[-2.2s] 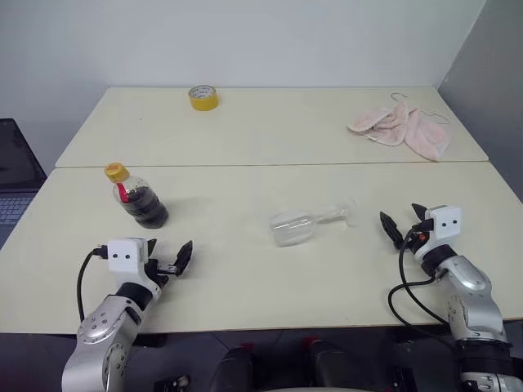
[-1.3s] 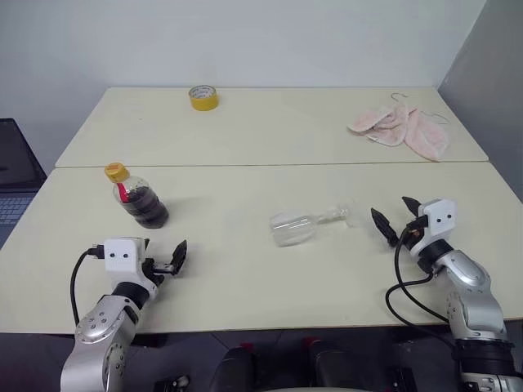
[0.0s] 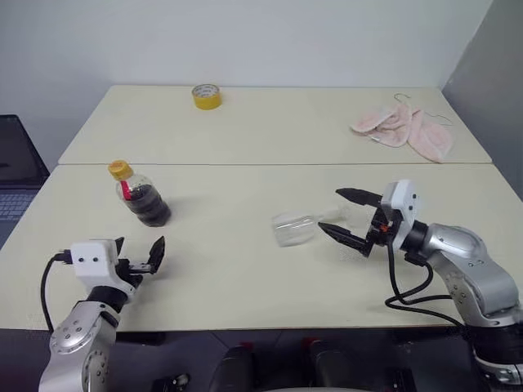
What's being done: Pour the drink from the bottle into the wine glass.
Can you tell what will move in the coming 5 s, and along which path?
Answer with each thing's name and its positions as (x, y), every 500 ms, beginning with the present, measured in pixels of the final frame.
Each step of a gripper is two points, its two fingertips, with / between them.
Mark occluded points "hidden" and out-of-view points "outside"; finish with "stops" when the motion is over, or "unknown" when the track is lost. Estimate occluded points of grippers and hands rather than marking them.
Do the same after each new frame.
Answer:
plastic bottle of dark drink: (140, 198) (140, 198) (140, 198) (140, 198) (140, 198) (143, 197) (174, 203) (207, 209) (220, 209) (226, 210) (230, 214)
yellow bottle cap: (117, 171) (117, 171) (117, 171) (117, 171) (117, 171) (121, 171) (156, 177) (196, 183) (214, 183) (220, 184) (224, 188)
left gripper: (123, 237)/(163, 236) (121, 228)/(160, 228) (121, 218)/(159, 219) (122, 208)/(160, 211) (126, 200)/(163, 204) (135, 197)/(165, 201) (168, 202)/(194, 209) (201, 206)/(226, 215) (215, 206)/(239, 216) (222, 206)/(244, 217) (228, 207)/(248, 220)
right gripper: (318, 223)/(335, 191) (298, 227)/(312, 191) (281, 233)/(292, 193) (267, 238)/(274, 194) (262, 236)/(271, 193) (261, 236)/(270, 192) (264, 218)/(278, 179) (243, 200)/(264, 167) (217, 194)/(243, 166) (209, 192)/(232, 168) (215, 195)/(227, 174)

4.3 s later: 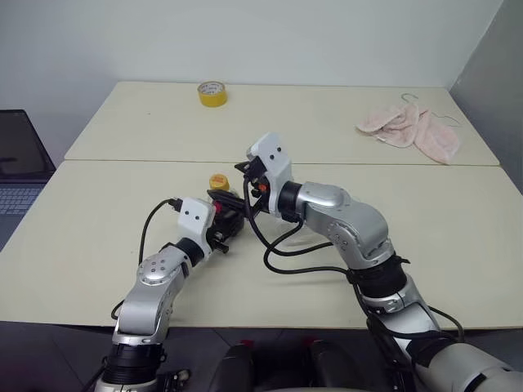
plastic bottle of dark drink: (224, 209) (228, 212) (232, 216) (236, 218) (207, 215) (216, 206) (220, 207) (222, 207) (224, 210) (227, 212) (235, 227)
yellow bottle cap: (219, 183) (222, 187) (226, 190) (226, 194) (195, 192) (210, 181) (215, 182) (217, 182) (219, 185) (221, 189) (220, 198)
left gripper: (219, 206)/(243, 216) (225, 207)/(247, 219) (232, 208)/(251, 222) (239, 207)/(258, 220) (201, 208)/(225, 215) (209, 203)/(233, 212) (213, 203)/(237, 212) (216, 203)/(239, 212) (219, 203)/(242, 214) (224, 204)/(246, 216) (247, 217)/(260, 234)
right gripper: (207, 191)/(234, 166) (213, 194)/(229, 172) (219, 197)/(224, 178) (221, 203)/(220, 182) (218, 169)/(239, 147) (200, 190)/(222, 168) (199, 189)/(220, 168) (197, 187)/(218, 167) (203, 190)/(220, 172) (210, 194)/(221, 178) (210, 208)/(211, 188)

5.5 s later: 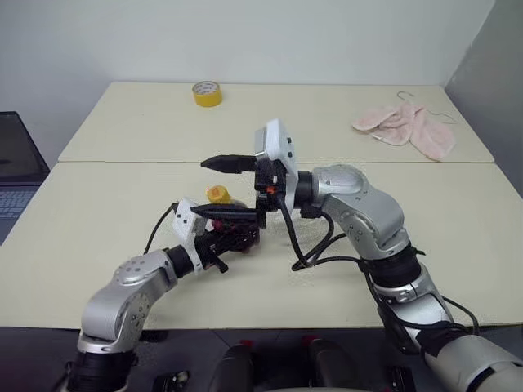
plastic bottle of dark drink: (234, 222) (210, 211) (209, 209) (212, 210) (210, 208) (206, 206) (208, 207) (212, 207) stops
yellow bottle cap: (218, 195) (198, 188) (202, 186) (207, 187) (204, 184) (199, 182) (202, 182) (206, 183) stops
left gripper: (238, 215)/(257, 229) (204, 207)/(228, 216) (203, 205)/(226, 213) (206, 206)/(229, 215) (203, 205)/(226, 212) (198, 203)/(222, 210) (201, 204)/(224, 211) (204, 204)/(227, 212) stops
right gripper: (190, 209)/(200, 164) (194, 202)/(210, 163) (189, 197)/(211, 164) (193, 190)/(216, 161) (211, 185)/(232, 156) (215, 184)/(235, 154) (193, 190)/(214, 158) (197, 190)/(218, 160) (209, 195)/(228, 164) (215, 196)/(233, 164) (198, 186)/(219, 156)

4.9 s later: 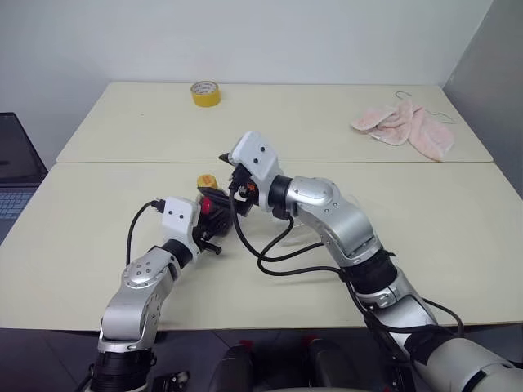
plastic bottle of dark drink: (212, 207) (214, 207) (215, 207) (215, 207) (216, 207) (215, 207) (215, 207) (215, 207) (216, 207) (220, 206) (224, 213)
yellow bottle cap: (207, 184) (208, 184) (209, 184) (210, 184) (210, 184) (210, 184) (209, 184) (210, 184) (210, 183) (212, 179) (235, 179)
left gripper: (205, 204)/(228, 212) (206, 204)/(229, 212) (207, 204)/(230, 212) (208, 205)/(231, 213) (208, 205)/(232, 213) (208, 205)/(232, 213) (208, 204)/(231, 213) (208, 204)/(232, 213) (208, 204)/(232, 213) (215, 200)/(238, 210) (222, 204)/(244, 217)
right gripper: (197, 187)/(218, 158) (202, 182)/(224, 151) (202, 183)/(223, 152) (201, 186)/(222, 155) (204, 189)/(223, 157) (200, 191)/(219, 160) (195, 194)/(216, 163) (194, 193)/(216, 165) (196, 188)/(211, 169) (201, 181)/(209, 167) (225, 183)/(232, 167)

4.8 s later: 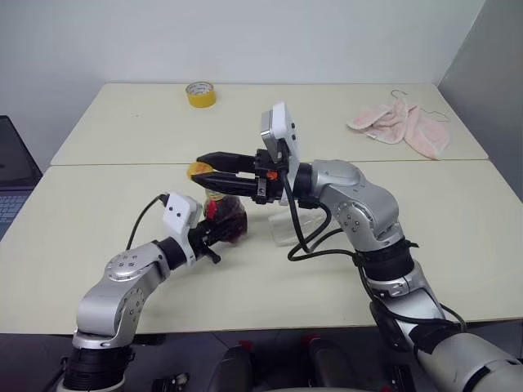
plastic bottle of dark drink: (225, 215) (223, 211) (222, 208) (212, 205) (190, 200) (168, 195) stops
yellow bottle cap: (200, 171) (287, 190) (373, 209) (409, 220) hidden hidden hidden hidden hidden hidden hidden
clear wine glass: (309, 223) (309, 223) (309, 223) (309, 223) (309, 223) (309, 223) (309, 223) (309, 223) (309, 223) (309, 220) (308, 212)
left gripper: (223, 205)/(244, 218) (221, 204)/(243, 215) (218, 202)/(241, 213) (207, 200)/(230, 209) (181, 196)/(205, 202) (154, 191)/(180, 195) (152, 194)/(184, 198) (152, 204)/(189, 208) (157, 225)/(193, 228) (193, 233)/(222, 249) (225, 227)/(247, 256)
right gripper: (190, 177)/(196, 159) (277, 192)/(285, 180) (363, 207)/(375, 200) (376, 219)/(390, 208) (319, 223)/(333, 198) (262, 228)/(275, 188) (257, 227)/(270, 186) (260, 229)/(273, 187) (272, 232)/(285, 190) (301, 234)/(310, 195) (320, 227)/(325, 193)

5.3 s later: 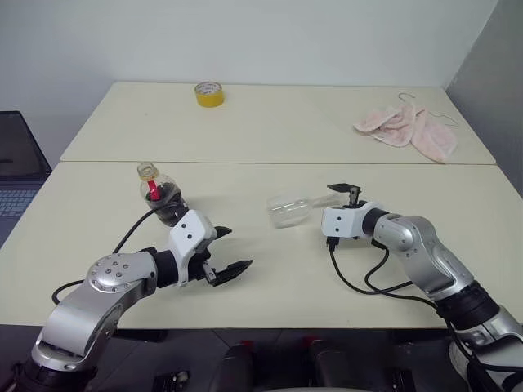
clear wine glass: (306, 206) (305, 206) (300, 191) (273, 182) (259, 192) (265, 200) (276, 202) (282, 205) stops
left gripper: (232, 230)/(253, 261) (235, 230)/(255, 260) (236, 229)/(257, 259) (235, 234)/(255, 262) (223, 239)/(243, 267) (224, 238)/(244, 266) (225, 237)/(244, 266) (225, 234)/(246, 261) (211, 225)/(237, 247) (169, 250)/(204, 262) (153, 225)/(188, 234)
right gripper: (322, 219)/(327, 186) (317, 209)/(321, 181) (311, 197)/(314, 187) (277, 199)/(285, 194) (259, 209)/(269, 205) (264, 216)/(275, 212) (267, 230)/(290, 211) (272, 235)/(297, 213) (286, 256)/(302, 221) (305, 269)/(315, 228) (297, 271)/(304, 227)

